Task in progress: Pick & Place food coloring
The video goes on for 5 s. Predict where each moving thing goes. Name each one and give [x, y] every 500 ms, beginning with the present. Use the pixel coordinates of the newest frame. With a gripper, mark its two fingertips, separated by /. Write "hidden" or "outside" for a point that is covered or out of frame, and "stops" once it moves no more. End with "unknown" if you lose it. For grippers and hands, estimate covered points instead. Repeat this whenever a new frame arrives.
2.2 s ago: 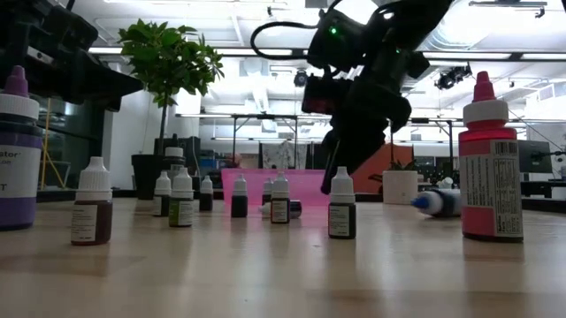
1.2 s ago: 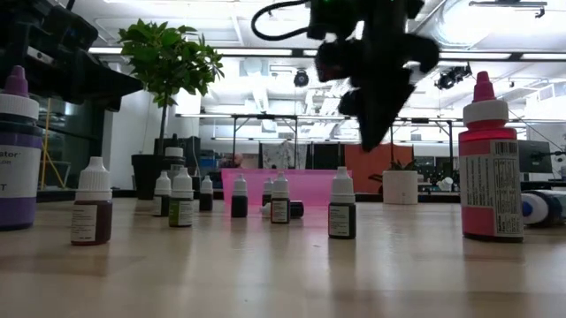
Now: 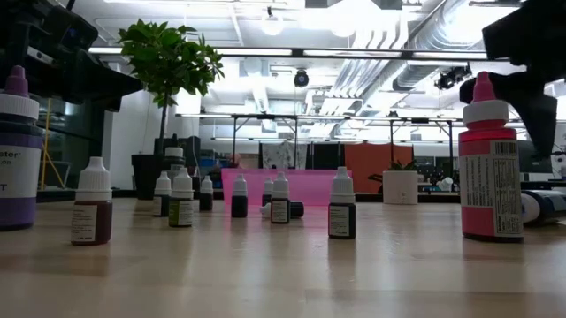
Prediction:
large blue food coloring bottle: [539, 208] [537, 208] [536, 208] [535, 208] [535, 208] [535, 208] [534, 208] [533, 208] [484, 168] [386, 101] [294, 89]
right gripper: [547, 157]/[540, 155] [547, 174]/[528, 171] [548, 191]/[516, 187] [549, 208]/[504, 203] [551, 216]/[504, 211] [552, 225]/[504, 219] [551, 229]/[506, 222] [542, 228]/[510, 222] [481, 181]/[459, 176] [369, 95]/[365, 90] [283, 70]/[295, 69]

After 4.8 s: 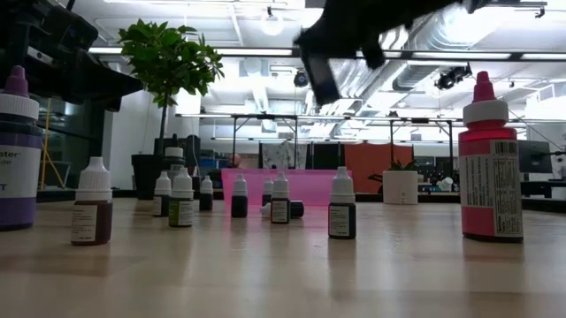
large blue food coloring bottle: [319, 73] [266, 110] [254, 136] [251, 155] [255, 164] [256, 170] stops
right gripper: [306, 55]/[317, 52] [257, 92]/[271, 92] [247, 125]/[261, 125] [245, 147]/[259, 147] [248, 155]/[262, 155] [249, 161]/[265, 161] [248, 165]/[268, 165] [235, 164]/[275, 164] [239, 139]/[277, 137] [245, 75]/[265, 72] [292, 71]/[295, 67]

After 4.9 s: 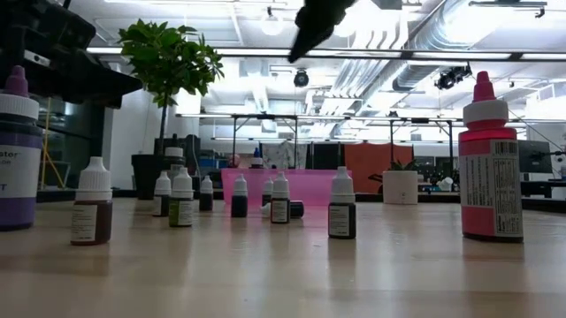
small dark dropper bottle: [282, 209] [282, 209] [282, 209] [282, 209] [282, 209] [282, 209] [282, 209] [282, 209] [278, 208] [240, 159] [269, 153]
right gripper: [291, 61]/[295, 57] [295, 110]/[294, 107] [295, 165]/[278, 165] [288, 188]/[269, 188] [280, 200]/[264, 198] [277, 210]/[261, 207] [289, 216]/[266, 211] [287, 215]/[268, 211] [277, 216]/[266, 213] [230, 159]/[239, 158] [261, 150]/[269, 150]

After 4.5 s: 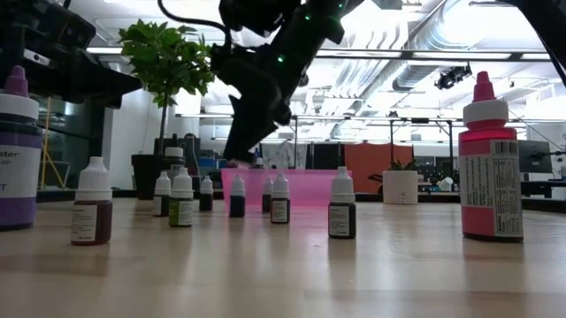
small dark dropper bottle: [240, 159] [269, 153] [298, 147] [314, 149] [304, 169] hidden hidden hidden hidden hidden hidden
right gripper: [230, 159]/[239, 158] [261, 150]/[269, 150] [291, 141]/[300, 141] [308, 139]/[318, 140] [297, 159]/[309, 159] [290, 175]/[301, 175] [287, 179]/[302, 179] [285, 180]/[305, 180] [283, 164]/[309, 163] [292, 126]/[317, 121] [320, 91]/[326, 83]

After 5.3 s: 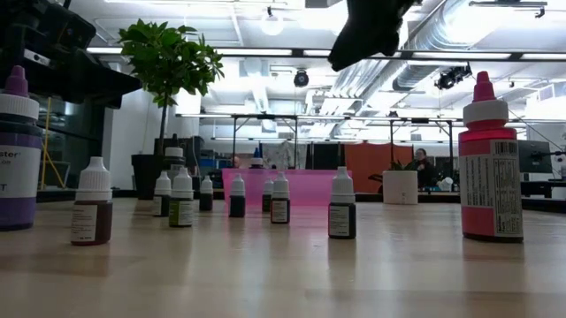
right gripper: [336, 70]/[331, 60] [348, 50]/[338, 30] [355, 38]/[343, 12] outside [324, 72]/[316, 68] [334, 107]/[326, 107] [347, 151]/[340, 155] [352, 188]/[340, 187] [348, 188]/[333, 191] stops

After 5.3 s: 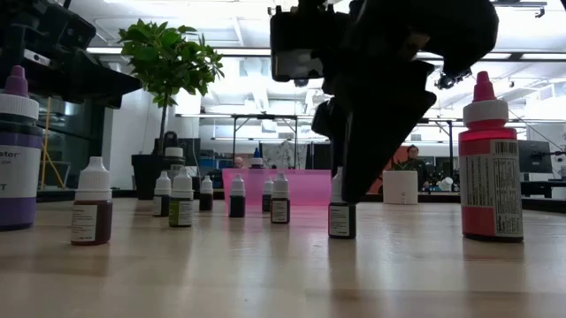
small white-labelled dropper bottle: [342, 204] [342, 204] [342, 204] [340, 203] [334, 152] [331, 122] [329, 101] [315, 105] [294, 127] [286, 152] [289, 172]
right gripper: [350, 202]/[336, 199] [344, 201]/[333, 199] [344, 198]/[333, 197] [342, 197]/[334, 196] [336, 144]/[331, 142] [332, 117]/[329, 115] [329, 99]/[326, 97] [315, 105]/[312, 104] [294, 128]/[291, 126] [287, 152]/[283, 150] [290, 170]/[286, 169]

